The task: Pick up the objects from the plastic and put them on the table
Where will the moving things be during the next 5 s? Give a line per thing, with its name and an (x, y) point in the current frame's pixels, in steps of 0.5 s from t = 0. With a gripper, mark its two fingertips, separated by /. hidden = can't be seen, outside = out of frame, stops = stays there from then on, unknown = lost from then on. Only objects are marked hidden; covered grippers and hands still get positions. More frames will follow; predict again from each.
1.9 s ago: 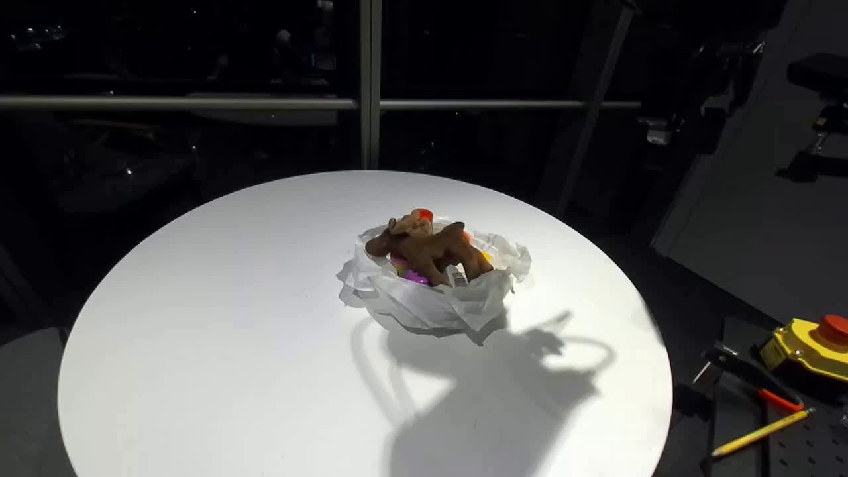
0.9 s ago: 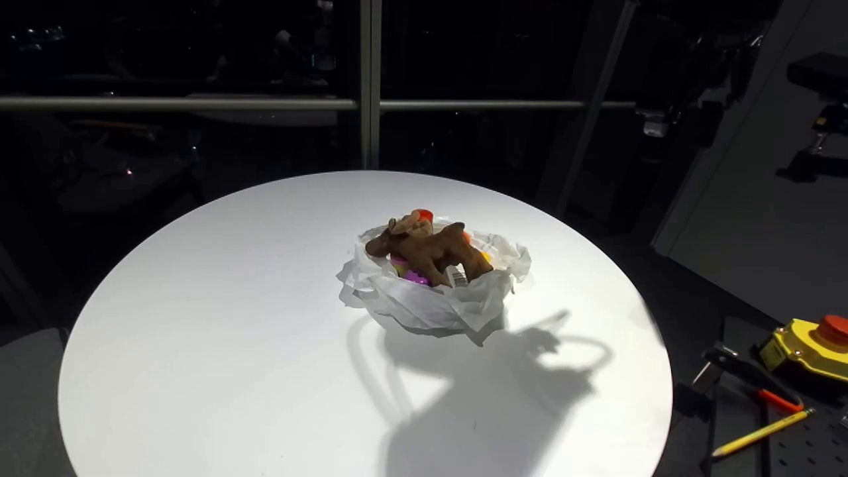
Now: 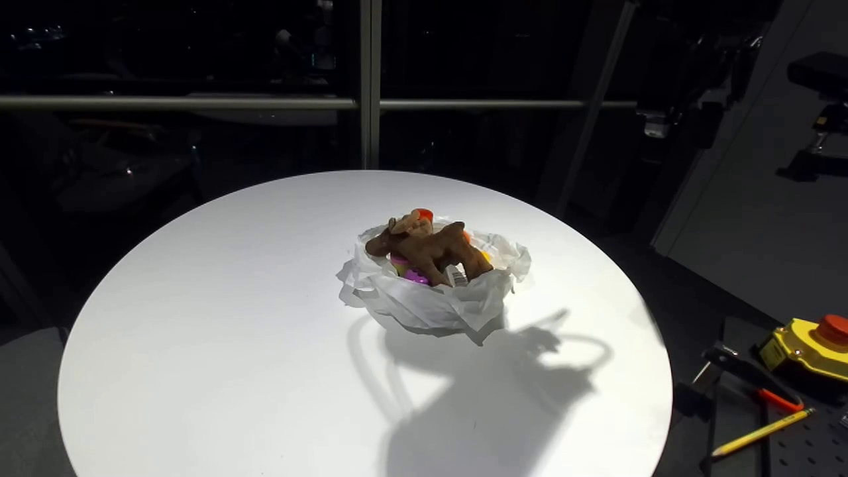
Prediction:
brown plush moose: (431, 252) (431, 252) (431, 252) (431, 252) (431, 252) (430, 251) (430, 251) (429, 248) (460, 208) (518, 184) (527, 212)
gripper: (698, 146)/(656, 160) (630, 151)/(589, 167) (499, 208)/(459, 231) (473, 191)/(438, 212) (481, 203)/(449, 226) (474, 220)/(445, 244) (469, 240)/(449, 258) (459, 244)/(452, 250) (488, 199)/(482, 200) (556, 187)/(549, 187) (565, 207)/(558, 206)

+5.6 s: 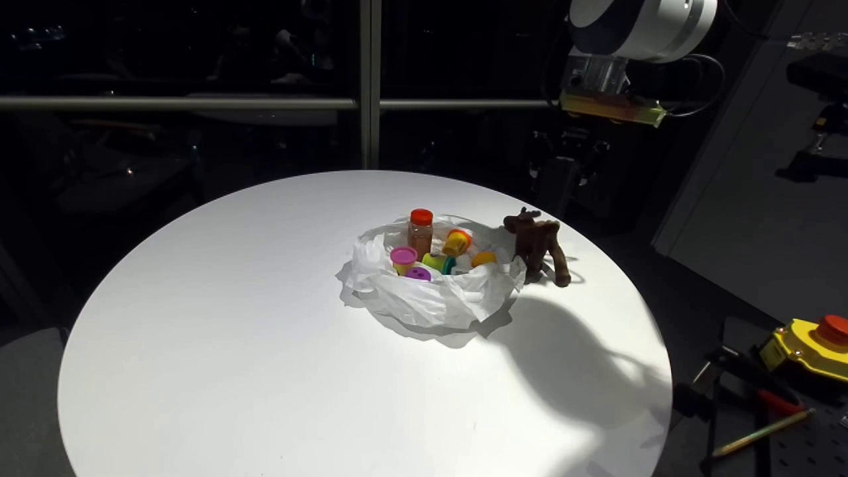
gripper: (572, 195)/(538, 191) (550, 174)/(504, 175) (495, 183)/(448, 192) (455, 195)/(409, 203) (443, 199)/(399, 207) (447, 206)/(406, 216) (443, 215)/(417, 221) (440, 216)/(418, 221) (436, 196)/(414, 201) (435, 201)/(411, 213) (425, 277)/(398, 303)

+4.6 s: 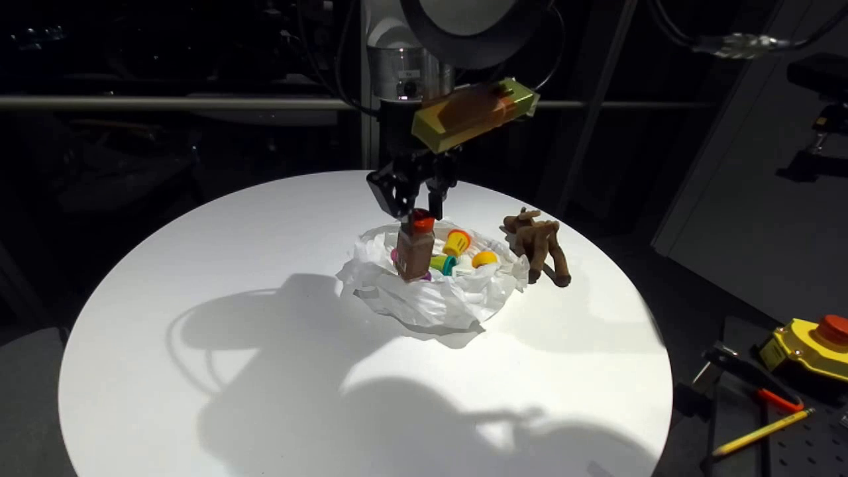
spice jar with red lid: (415, 248) hidden hidden hidden hidden hidden (348, 355) stops
gripper: (435, 213)/(411, 227) (422, 291)/(393, 321) (382, 435)/outside (327, 430)/(284, 474) (369, 326)/(332, 352) (397, 230)/(333, 258) (439, 186)/(382, 205) (447, 222)/(402, 239) (425, 243)/(382, 256) (418, 238)/(377, 249) (426, 239)/(385, 249)

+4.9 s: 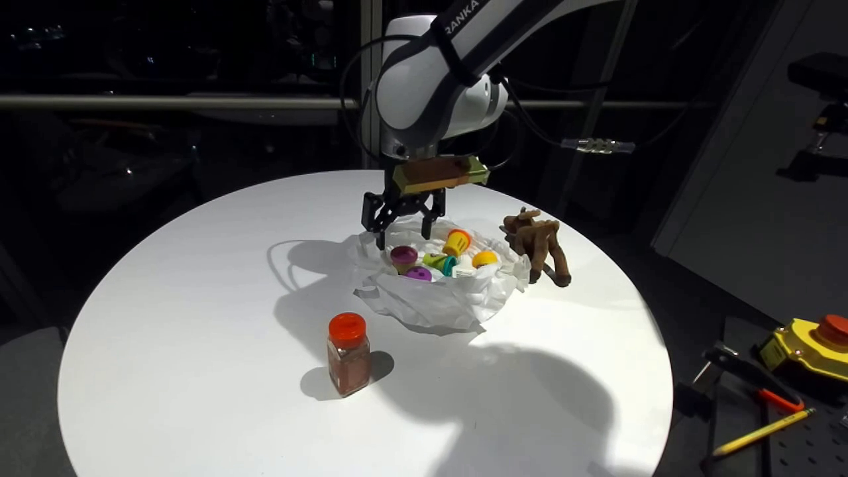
play-dough tub with pink lid: (404, 262) (404, 262) (406, 262) (408, 262) (405, 262) (405, 262) (407, 262) (408, 262) (409, 260) (421, 225) (469, 262)
gripper: (425, 238)/(384, 248) (429, 248)/(389, 259) (422, 251)/(390, 259) (413, 250)/(404, 252) (411, 241)/(399, 243) (423, 250)/(387, 259) (429, 250)/(387, 261) (425, 256)/(395, 264) (424, 255)/(401, 261) (434, 216)/(409, 222) (485, 246)/(460, 260)

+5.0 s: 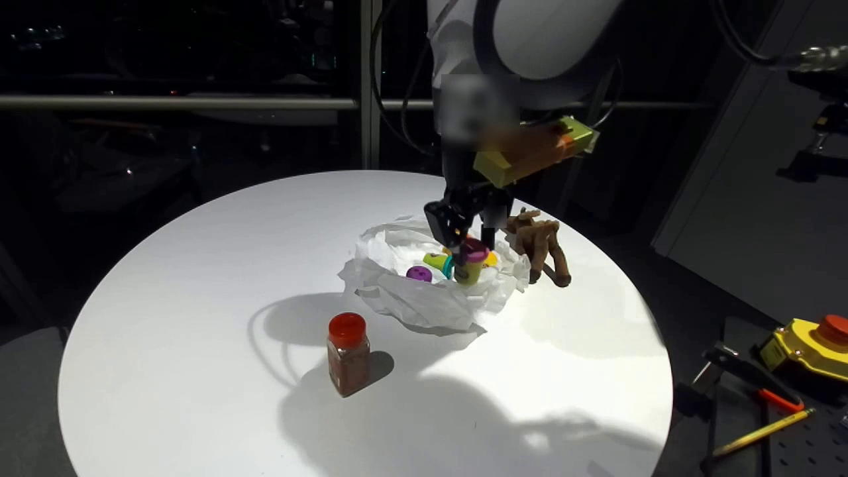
play-dough tub with pink lid: (469, 262) (525, 329) (517, 373) (470, 396) (464, 403) stops
gripper: (485, 246)/(460, 260) (538, 313)/(517, 334) (534, 348)/(515, 374) (483, 370)/(462, 401) (472, 316)/(429, 358) (453, 230)/(403, 245) (449, 232)/(402, 242) (450, 249)/(404, 256) (447, 266)/(403, 273) (443, 274)/(406, 280) (431, 281)/(406, 285)

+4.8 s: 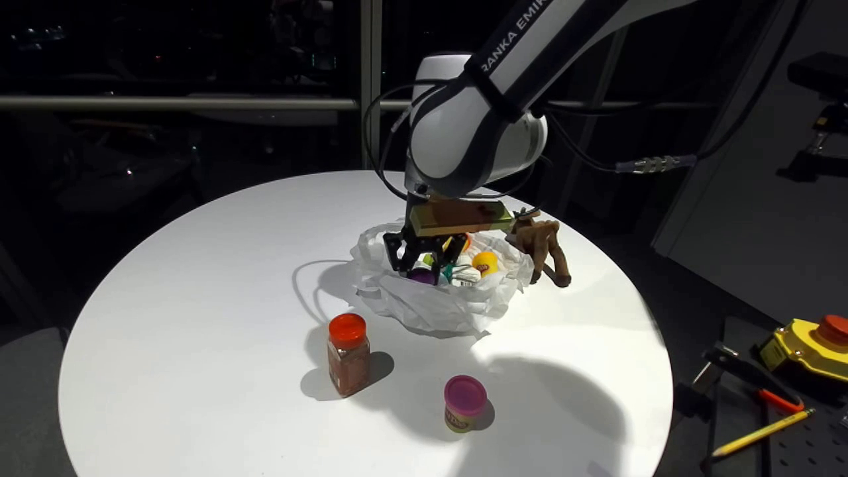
purple plastic shaker: (420, 282) (416, 262) (466, 289) (519, 319) (515, 301) (520, 314) (530, 338) (540, 363) stops
gripper: (433, 282)/(408, 286) (430, 260)/(405, 262) (471, 250)/(444, 252) (530, 309)/(504, 315) (527, 302)/(501, 307) (547, 297)/(520, 303) (562, 327)/(537, 338) (552, 350)/(530, 364) (562, 318)/(520, 341) (527, 231)/(477, 232) (486, 219)/(438, 218)

